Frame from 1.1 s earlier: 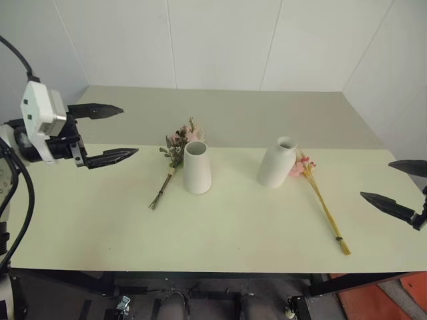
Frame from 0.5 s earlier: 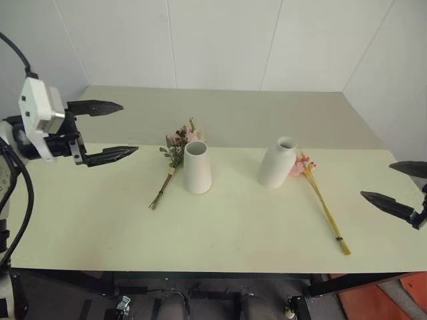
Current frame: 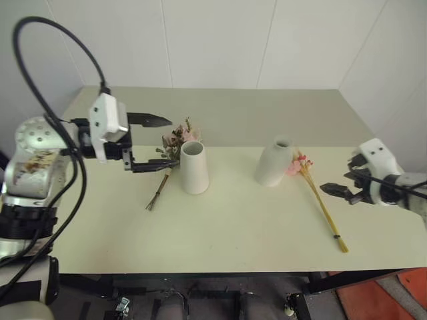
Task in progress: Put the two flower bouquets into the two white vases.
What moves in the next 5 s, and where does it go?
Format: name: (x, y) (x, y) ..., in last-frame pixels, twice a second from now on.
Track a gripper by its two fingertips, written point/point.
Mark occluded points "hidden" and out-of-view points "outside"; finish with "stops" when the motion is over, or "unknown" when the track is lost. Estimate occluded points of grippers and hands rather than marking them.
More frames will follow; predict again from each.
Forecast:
wheat bouquet with pink flowers: (317, 191) (317, 191) (322, 177) (331, 107) (324, 70) (302, 80) (291, 104) (291, 104) (293, 104) (295, 104) (297, 104)
pink rose bouquet with greenery: (177, 157) (177, 157) (177, 157) (177, 157) (177, 157) (177, 157) (177, 157) (177, 157) (163, 123) (146, 81) (131, 39)
left gripper: (172, 123)/(180, 163) (180, 133)/(185, 171) (180, 134)/(185, 173) (176, 132)/(183, 170) (174, 133)/(181, 169) (169, 134)/(176, 171) (131, 119)/(154, 142) (162, 170)/(165, 172) (159, 146)/(162, 147) (150, 111)/(154, 112) (145, 67)/(149, 68)
right gripper: (343, 175)/(320, 187) (322, 193)/(309, 199) (320, 179)/(316, 182) (324, 123)/(320, 124) (318, 83)/(313, 82) (298, 93)/(292, 92) (313, 129)/(284, 139) (306, 141)/(285, 167) (309, 145)/(286, 169) (313, 148)/(290, 171) (317, 153)/(292, 175)

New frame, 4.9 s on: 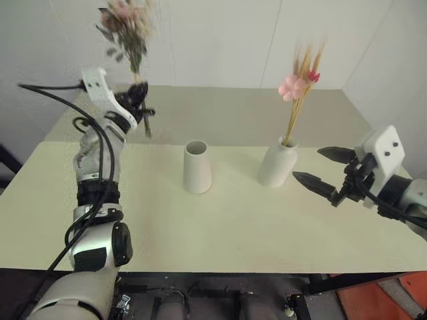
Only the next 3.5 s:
pink rose bouquet with greenery: (132, 48) (157, 27) (199, 45) (201, 67) (198, 89) (197, 97) stops
left gripper: (143, 83)/(147, 83) (170, 53)/(174, 54) (205, 88)/(209, 90) (198, 110)/(205, 116) (182, 130)/(195, 144) (149, 134)/(165, 156) (109, 126)/(125, 155) (99, 122)/(115, 153)
right gripper: (317, 151)/(292, 173) (321, 158)/(295, 180) (328, 157)/(301, 179) (331, 156)/(304, 178) (330, 157)/(303, 180) (337, 158)/(310, 180) (364, 161)/(338, 185) (386, 163)/(359, 187)

